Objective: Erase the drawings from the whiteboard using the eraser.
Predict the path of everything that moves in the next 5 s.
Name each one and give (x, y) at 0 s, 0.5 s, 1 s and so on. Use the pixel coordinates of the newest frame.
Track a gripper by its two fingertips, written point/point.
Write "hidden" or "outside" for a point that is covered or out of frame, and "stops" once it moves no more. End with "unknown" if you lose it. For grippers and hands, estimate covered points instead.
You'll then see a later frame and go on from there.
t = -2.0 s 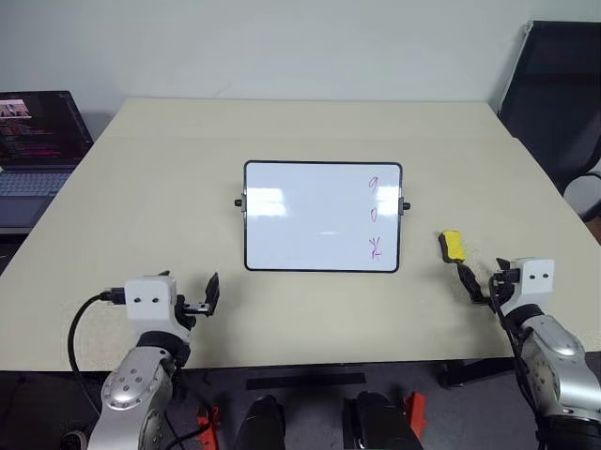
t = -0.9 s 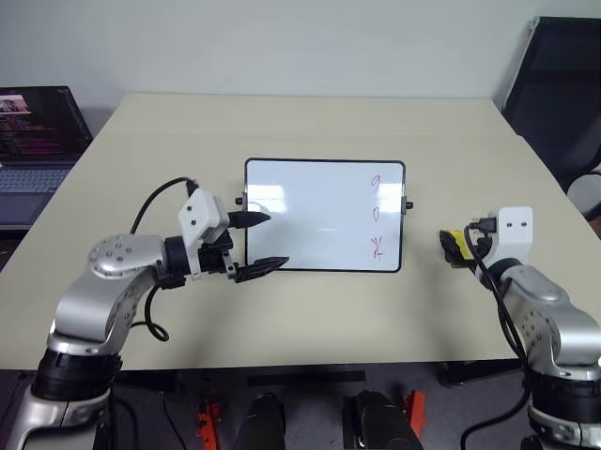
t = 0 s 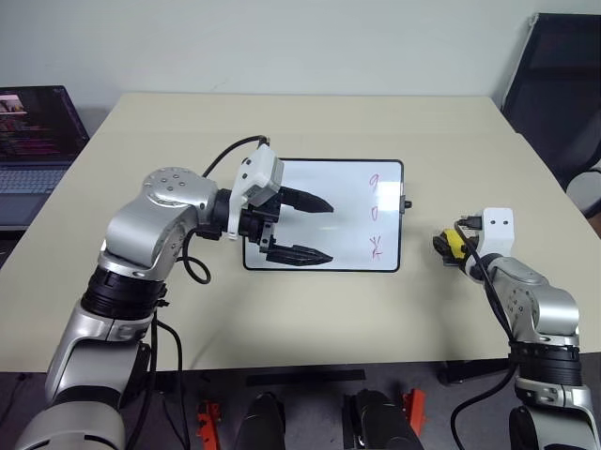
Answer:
yellow and black eraser: (452, 246) (453, 244) (427, 215) (395, 183) (382, 178) (384, 174) (385, 175) (388, 179) (390, 204) (396, 226) (383, 212)
left gripper: (334, 210)/(333, 259) (331, 214)/(329, 261) (310, 210)/(316, 253) (290, 199)/(306, 238) (285, 189)/(304, 226) (277, 190)/(295, 227) (275, 194)/(294, 231) (273, 198)/(291, 234) (274, 204)/(292, 239) (276, 208)/(297, 242) (279, 207)/(299, 242)
right gripper: (434, 237)/(473, 233) (438, 234)/(463, 232) (410, 209)/(434, 204) (378, 182)/(401, 174) (368, 179)/(390, 170) (369, 175)/(392, 165) (371, 175)/(393, 166) (370, 178)/(394, 168) (369, 201)/(393, 192) (375, 223)/(397, 212) (367, 213)/(387, 201)

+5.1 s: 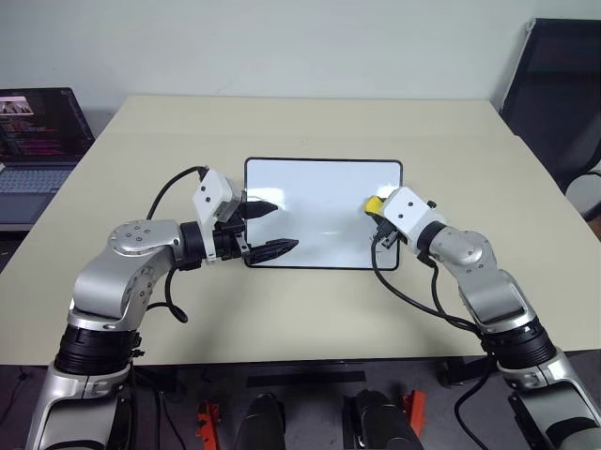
yellow and black eraser: (381, 209) (384, 198) (389, 207) (398, 214) (410, 236) (401, 273) (390, 244) (387, 256) (390, 248) (385, 229) (375, 229)
left gripper: (279, 207)/(300, 242) (279, 207)/(300, 242) (278, 209)/(299, 243) (277, 215)/(298, 248) (277, 225)/(297, 259) (283, 233)/(300, 270) (287, 247)/(301, 286) (288, 251)/(301, 291) stops
right gripper: (365, 211)/(386, 199) (369, 201)/(389, 188) (373, 210)/(393, 197) (380, 215)/(401, 203) (388, 232)/(411, 223) (379, 271)/(401, 260) (373, 244)/(392, 232) (371, 258)/(389, 244) (375, 251)/(392, 237) (370, 232)/(386, 218) (359, 233)/(375, 218)

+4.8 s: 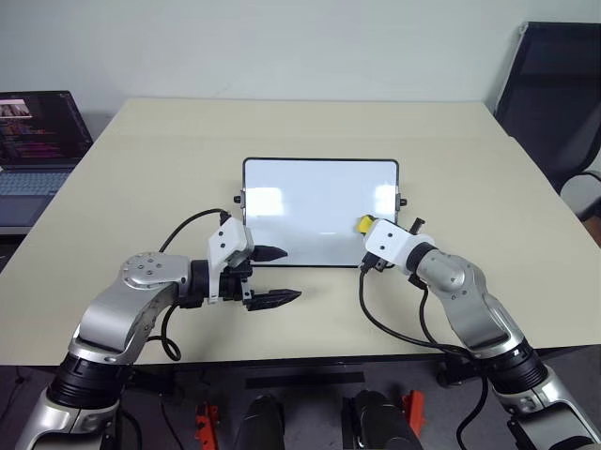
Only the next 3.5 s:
yellow and black eraser: (374, 228) (376, 231) (378, 235) (393, 233) (443, 226) (447, 239) stops
left gripper: (288, 254)/(302, 293) (288, 253)/(302, 293) (288, 253)/(302, 292) (295, 246)/(308, 286) (332, 228)/(341, 272) (363, 223)/(368, 264) (307, 208)/(329, 235) (252, 193)/(290, 206)
right gripper: (359, 232)/(374, 217) (361, 235)/(377, 220) (362, 238)/(380, 224) (377, 233)/(396, 222) (424, 218)/(449, 215) (431, 230)/(455, 227) (425, 233)/(459, 227) (420, 236)/(462, 227)

